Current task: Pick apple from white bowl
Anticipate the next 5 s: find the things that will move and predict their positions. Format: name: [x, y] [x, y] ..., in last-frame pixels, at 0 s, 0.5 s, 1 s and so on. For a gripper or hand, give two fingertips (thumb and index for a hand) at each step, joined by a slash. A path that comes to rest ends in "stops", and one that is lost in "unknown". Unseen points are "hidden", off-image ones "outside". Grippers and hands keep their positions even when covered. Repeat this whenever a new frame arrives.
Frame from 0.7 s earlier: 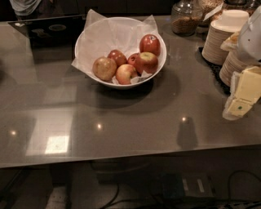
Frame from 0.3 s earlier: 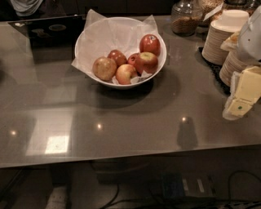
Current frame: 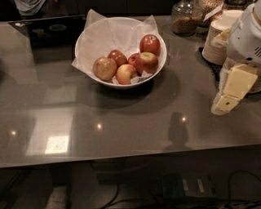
robot gripper: [217, 112]/[212, 43] [198, 105]/[192, 37] [184, 101]/[179, 35] [164, 89]/[157, 28] [156, 85]/[149, 26] [152, 84]/[144, 24] [144, 80]/[135, 23] [137, 77]/[128, 23] [129, 71]/[120, 27] [121, 67]/[112, 32] [117, 69]/[106, 36]
hand on the left: outside [58, 8]/[58, 15] [69, 11]/[69, 16] [69, 12]/[68, 16] [67, 13]/[65, 17] stops
hand on the right: outside [66, 3]/[69, 9] [75, 13]/[74, 16] [73, 13]/[72, 17] stops

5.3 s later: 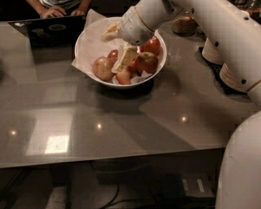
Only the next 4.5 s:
yellowish-red apple: [104, 69] [104, 69] [104, 69] [104, 68] [104, 68] [104, 68] [104, 68] [105, 64] [107, 55] [114, 56]
robot gripper: [114, 71]/[102, 40] [112, 75]/[100, 44] [111, 78]/[97, 49] [109, 78]/[96, 52] [106, 79]/[95, 55] [105, 80]/[94, 57] [104, 80]/[93, 57] [105, 75]/[95, 52] [109, 67]/[98, 42] [118, 67]/[104, 42]
hand on the right: [72, 13]/[71, 16] [75, 11]/[74, 14] [82, 5]/[83, 9] [80, 6]/[81, 10] [78, 6]/[80, 10] [77, 7]/[79, 11] outside outside outside outside

